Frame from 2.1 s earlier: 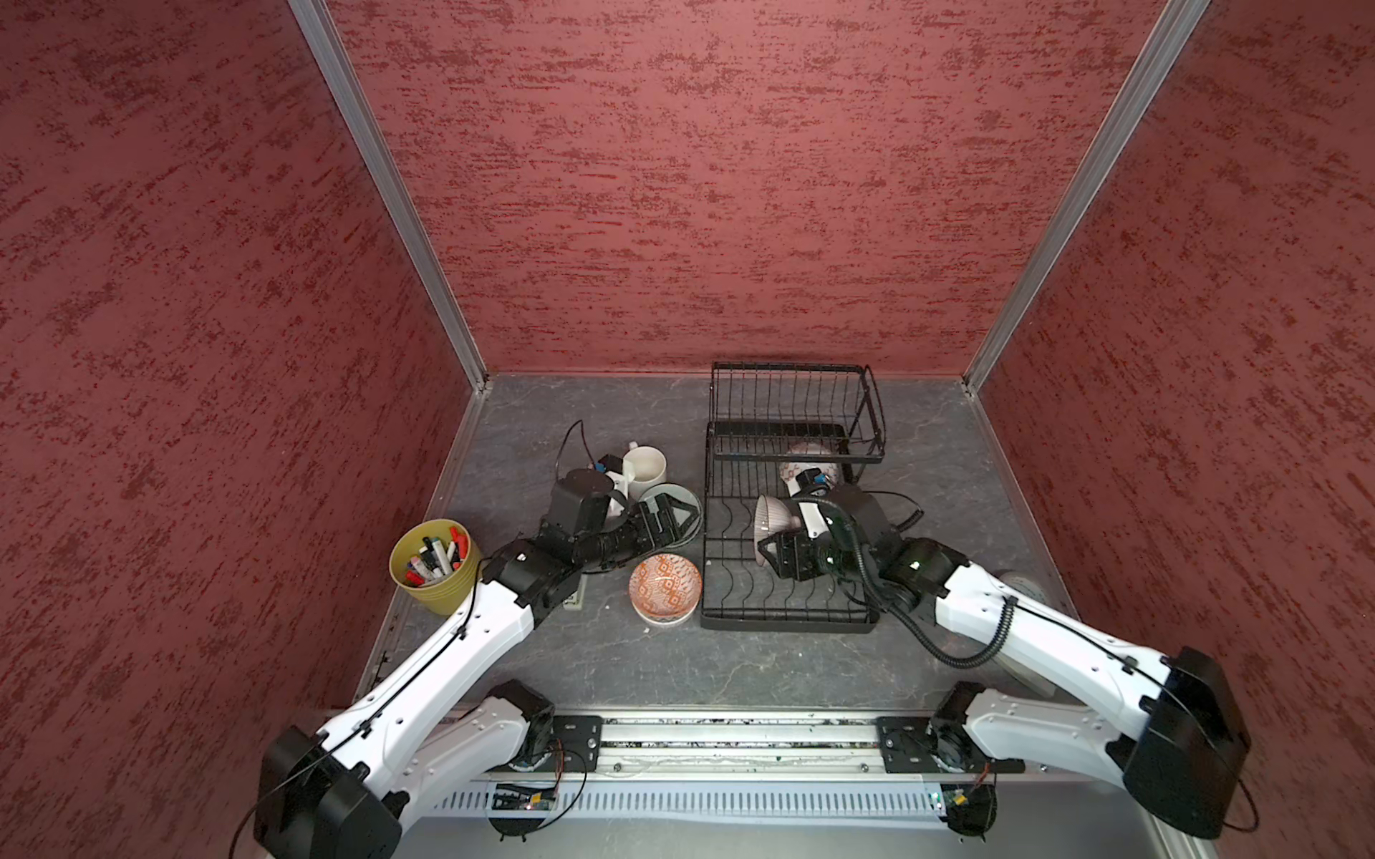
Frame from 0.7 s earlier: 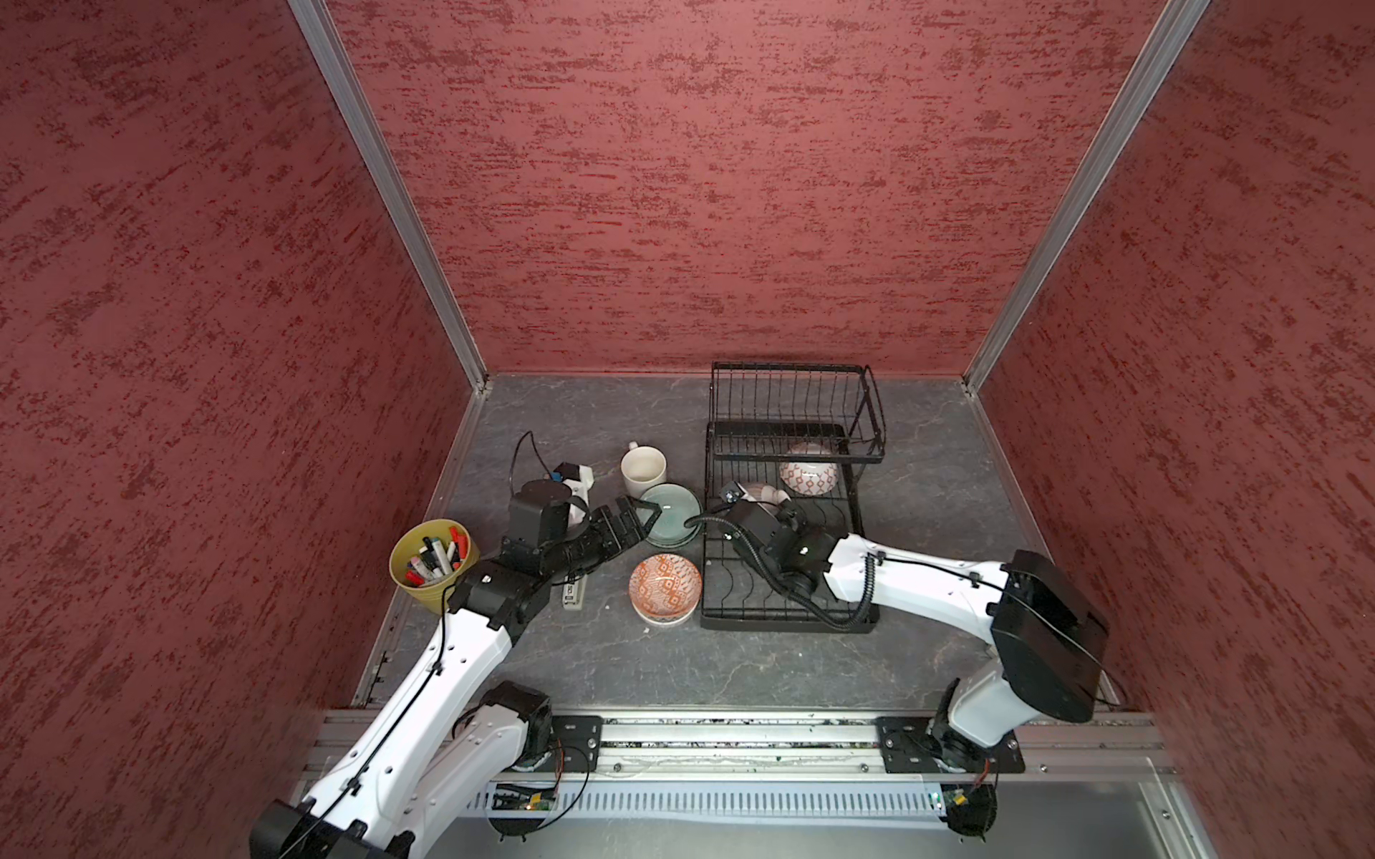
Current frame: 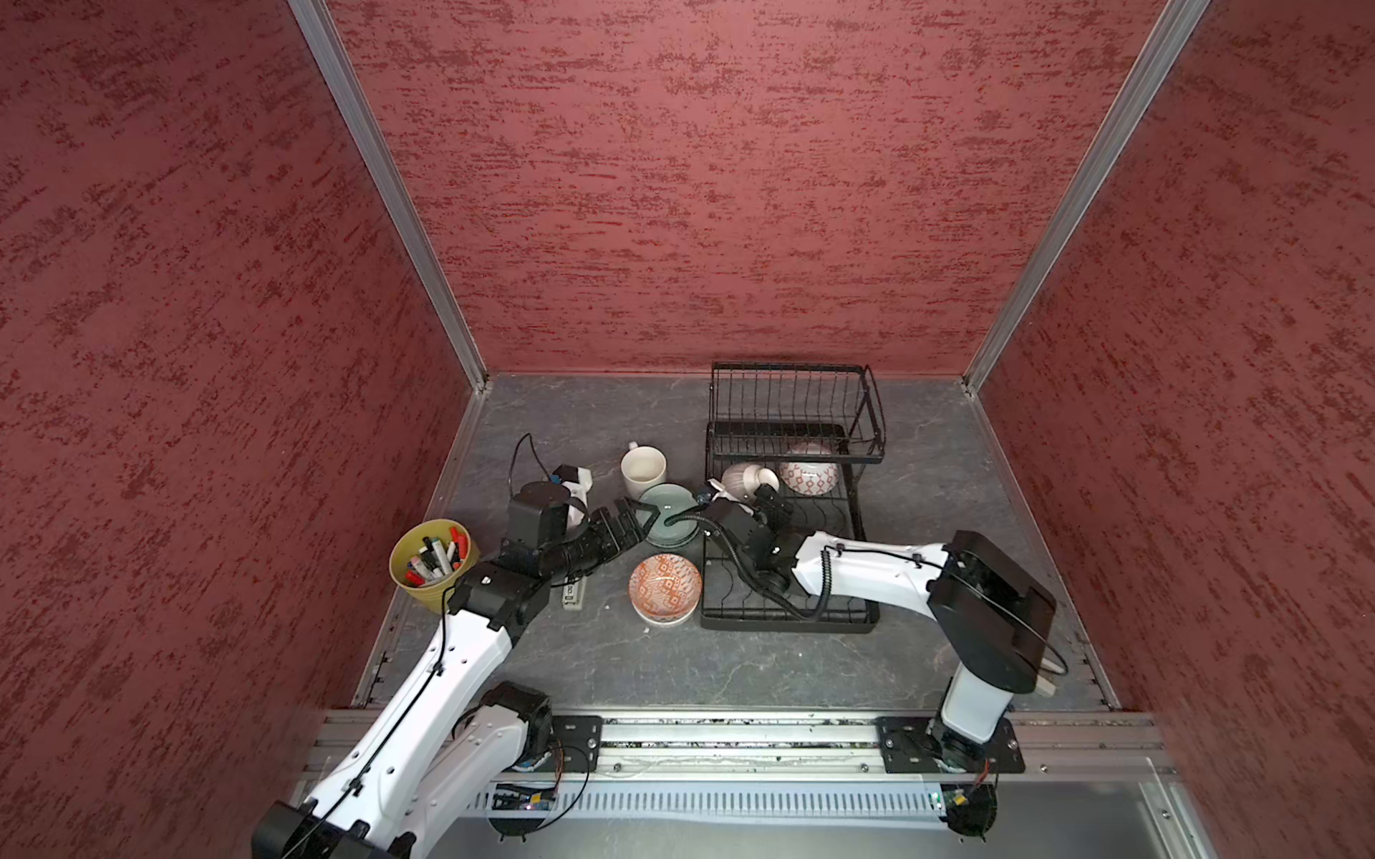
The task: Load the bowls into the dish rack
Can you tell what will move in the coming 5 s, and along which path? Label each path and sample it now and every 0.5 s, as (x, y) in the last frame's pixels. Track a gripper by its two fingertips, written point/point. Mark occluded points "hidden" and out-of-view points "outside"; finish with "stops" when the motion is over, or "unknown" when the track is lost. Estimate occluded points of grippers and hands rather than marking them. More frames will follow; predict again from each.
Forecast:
pale pink bowl: (748, 485) (748, 475) (750, 465) (749, 458) (741, 454) stops
left gripper: (657, 507)/(642, 537) (656, 507)/(642, 537) (655, 507)/(642, 537) (655, 507)/(642, 537) (655, 507)/(642, 537) (655, 507)/(642, 537) (655, 507)/(642, 537) (655, 510)/(642, 538) (653, 522)/(641, 545) (650, 559)/(642, 579) (649, 581)/(639, 599)
right gripper: (748, 494)/(763, 490) (750, 483)/(764, 476) (752, 472)/(767, 465) (751, 465)/(767, 458) (747, 463)/(769, 457) (744, 465)/(774, 458) (745, 475)/(781, 464) (747, 495)/(788, 474) (747, 521)/(775, 526) (752, 527)/(764, 558) (751, 527)/(761, 559)

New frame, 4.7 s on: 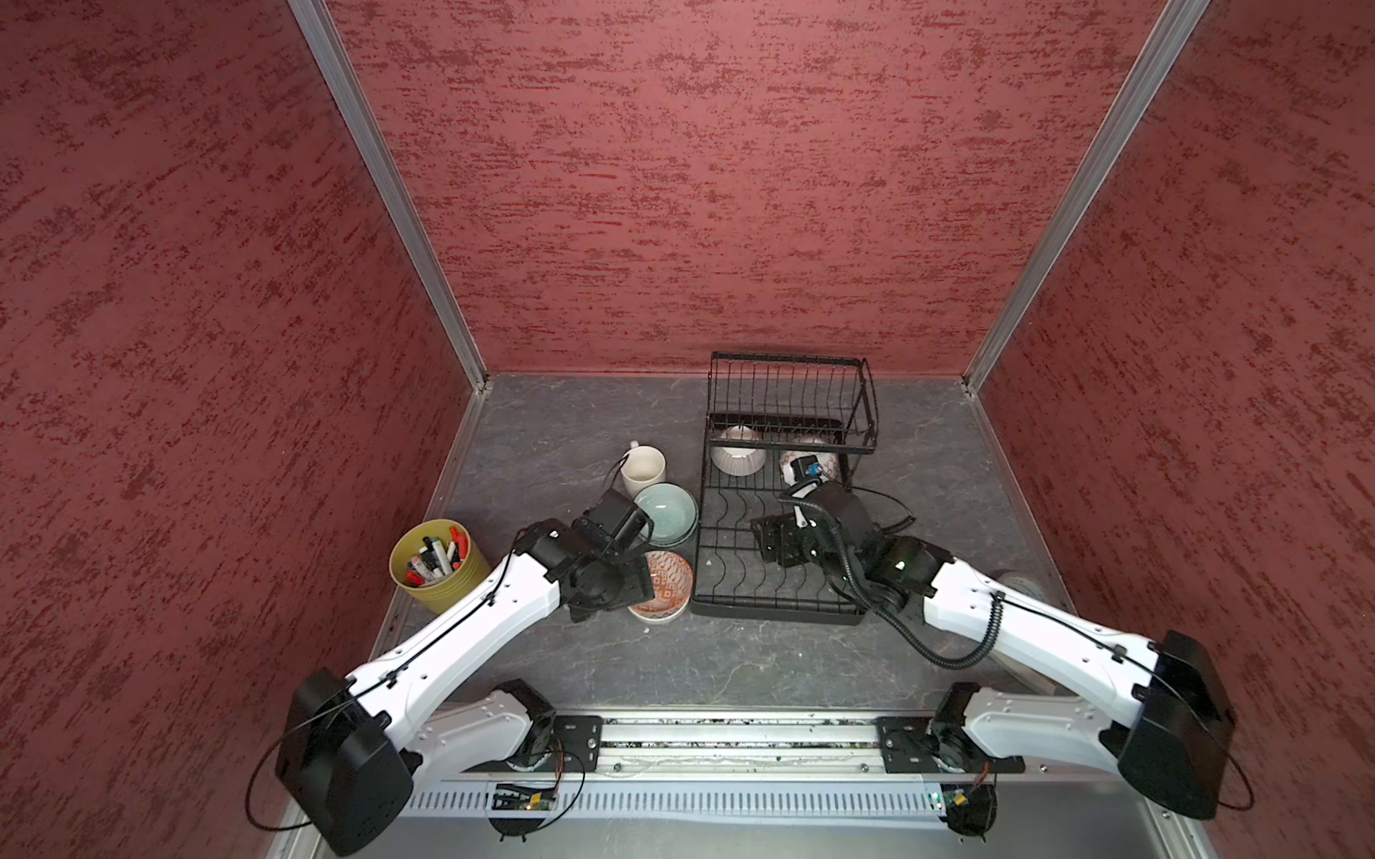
orange patterned bowl: (657, 582) (657, 582) (661, 582) (664, 582) (664, 577) (668, 563) (687, 548) (712, 536) (730, 529) (745, 524) (754, 520)
left gripper: (649, 580)/(642, 599) (649, 583)/(637, 599) (650, 582)/(635, 597) (650, 580)/(636, 591) (646, 575)/(635, 583) (643, 565)/(635, 573) (657, 550)/(652, 558) (680, 537)/(676, 545) (699, 531)/(695, 539) (715, 526)/(710, 534) (724, 523)/(719, 531)

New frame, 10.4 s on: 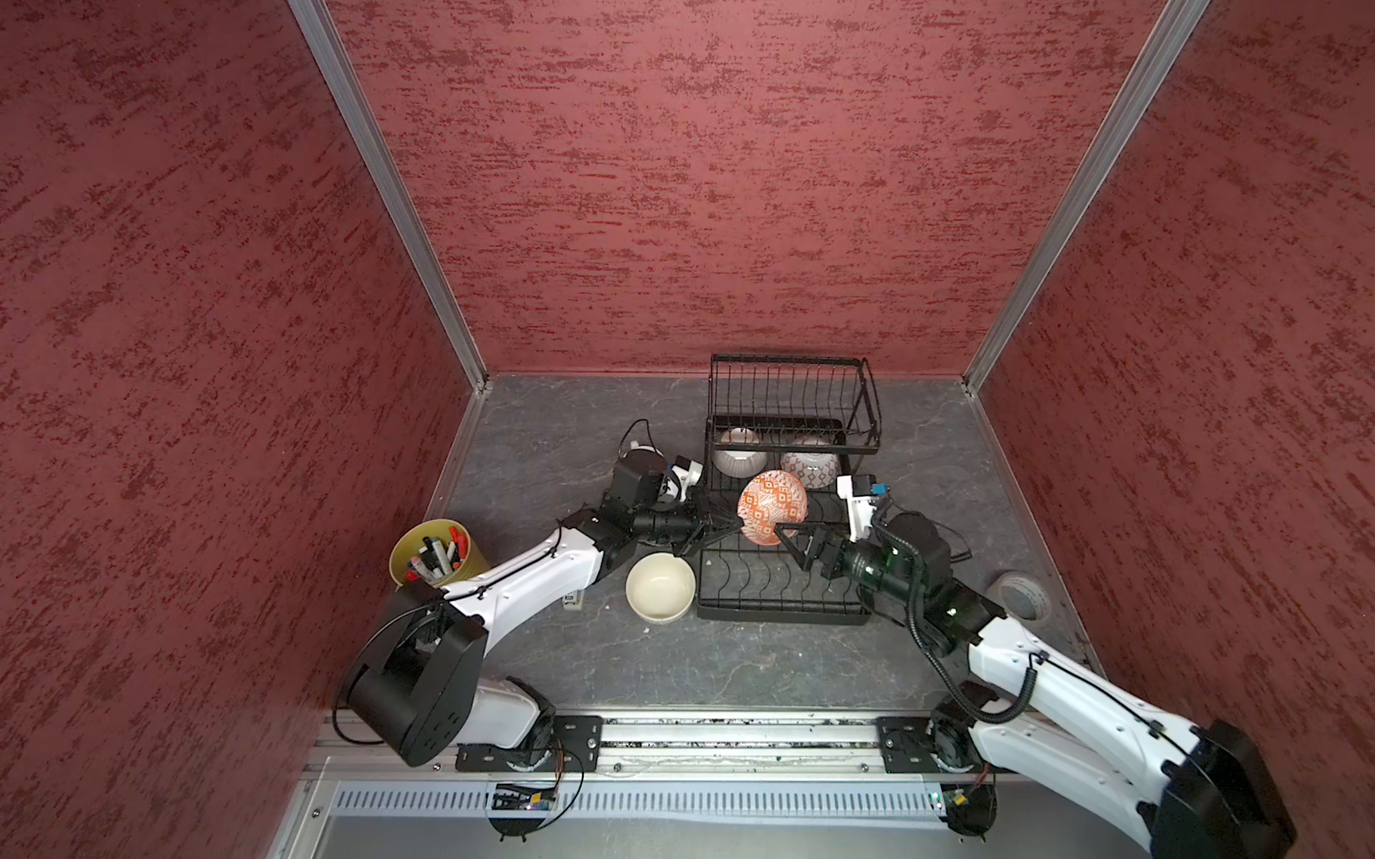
orange patterned bowl: (771, 509) (755, 537) (754, 538) (754, 541) (754, 545) (755, 544) (756, 543) (776, 533) (801, 522) (811, 520) (820, 515)
left gripper: (743, 520)/(739, 528) (726, 539)/(721, 548) (725, 538)/(721, 547) (726, 539)/(722, 548) (726, 541)/(722, 550) (728, 538)/(722, 550) (728, 533)/(722, 552) (732, 523)/(727, 544) (735, 522)/(730, 545) (742, 539)/(738, 565) (753, 550)/(748, 578)
right gripper: (776, 526)/(784, 545) (786, 525)/(793, 552) (778, 533)/(786, 557) (777, 535)/(785, 559) (778, 535)/(786, 560) (778, 533)/(783, 558) (778, 533)/(782, 554) (795, 527)/(801, 546) (814, 520)/(823, 537) (817, 515)/(827, 529) (821, 511)/(832, 522)

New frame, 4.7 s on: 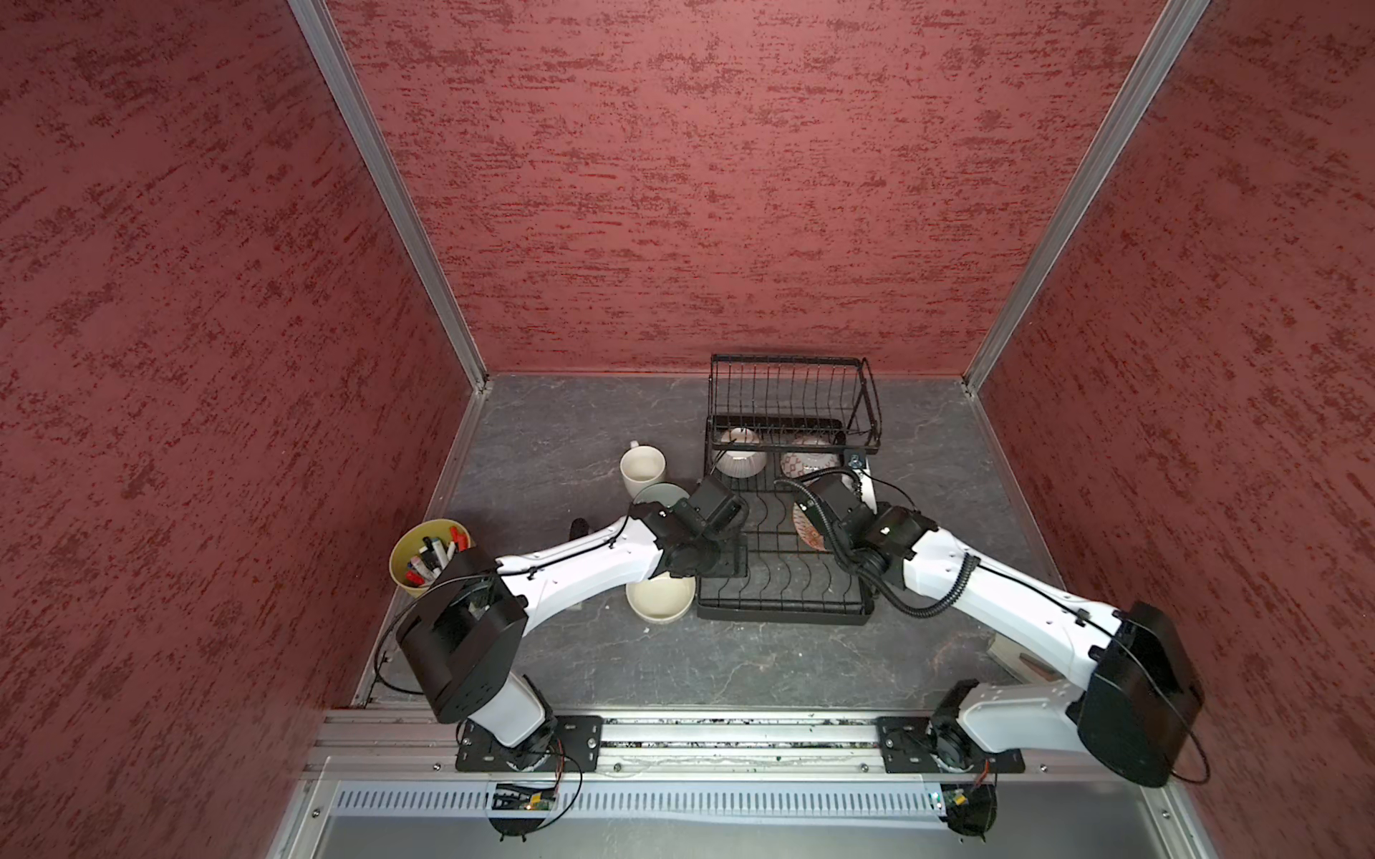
orange patterned bowl: (814, 520) (824, 512) (834, 505) (834, 496) (834, 492) (834, 487) (834, 485) (834, 485) (831, 485) (821, 479) (815, 479)
left gripper: (746, 545)/(741, 573) (758, 553)/(753, 581) (771, 560)/(765, 588) (761, 552)/(754, 584) (741, 541)/(737, 571) (729, 541)/(724, 573) (726, 541)/(722, 573) (724, 539)/(722, 571) stops
right gripper: (819, 513)/(829, 526) (823, 510)/(835, 520) (827, 507)/(840, 513) (819, 500)/(831, 505) (814, 498)/(827, 503) (811, 492)/(824, 497) (809, 490)/(822, 496) (808, 490)/(821, 496) (806, 490)/(819, 496) (795, 483)/(808, 490) (789, 487)/(806, 493)

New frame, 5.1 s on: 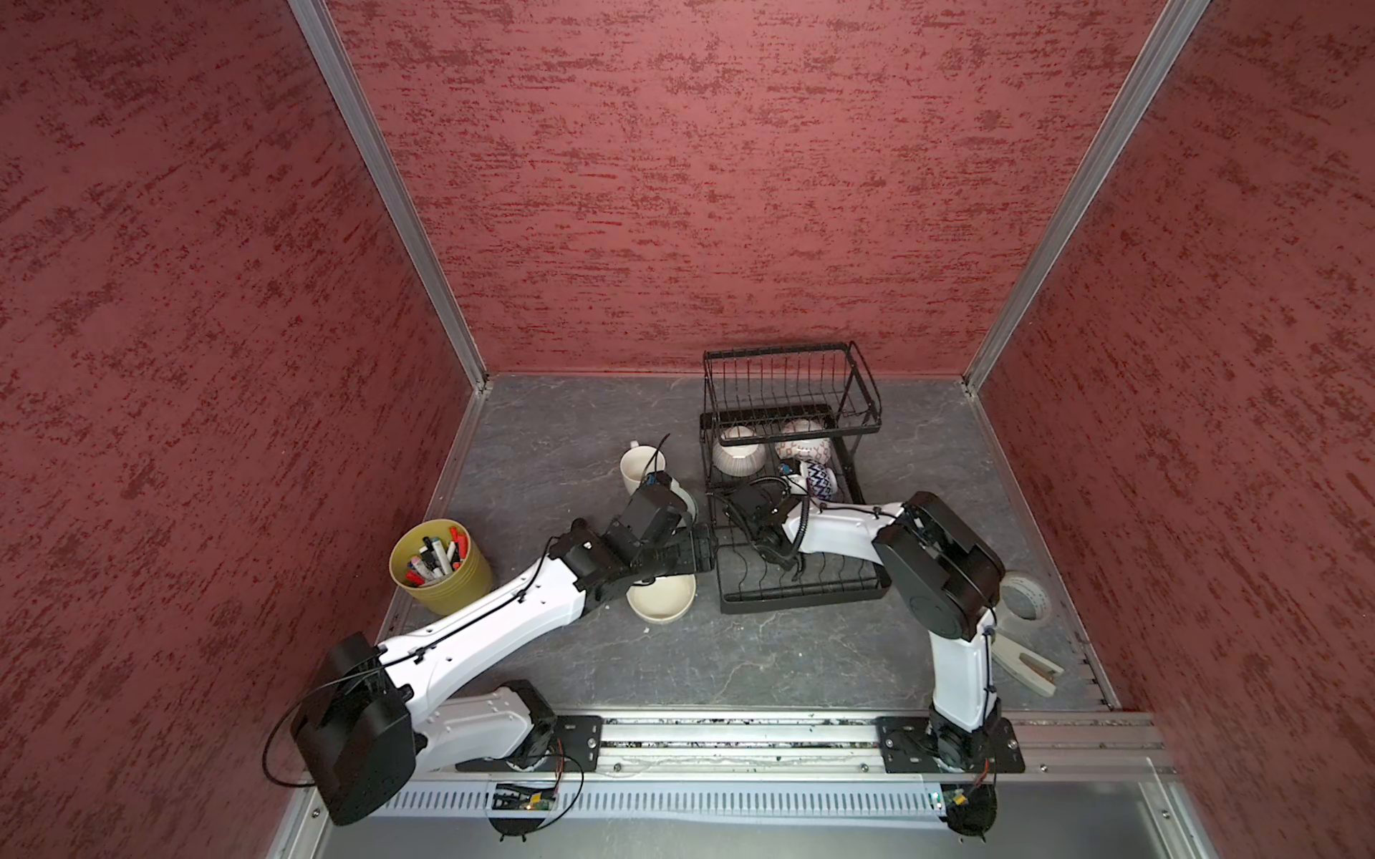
cream bowl: (660, 588) (660, 588) (660, 588) (660, 588) (660, 588) (661, 588) (664, 588) (674, 589) (684, 590) (705, 578) (734, 558)
left gripper: (713, 537)/(711, 571) (711, 537)/(709, 571) (709, 539)/(707, 571) (699, 543)/(698, 574) (690, 548)/(690, 578) (678, 569)/(675, 595) (670, 597)/(653, 610) (669, 597)/(654, 608) (668, 597)/(655, 606) (687, 584)/(675, 592) (720, 561)/(707, 570)
right gripper: (788, 487)/(806, 494) (786, 494)/(808, 498) (791, 509)/(814, 509) (790, 513)/(807, 527) (788, 518)/(799, 545) (803, 523)/(814, 555) (801, 530)/(812, 563) (795, 531)/(807, 564) (789, 532)/(801, 564) stops

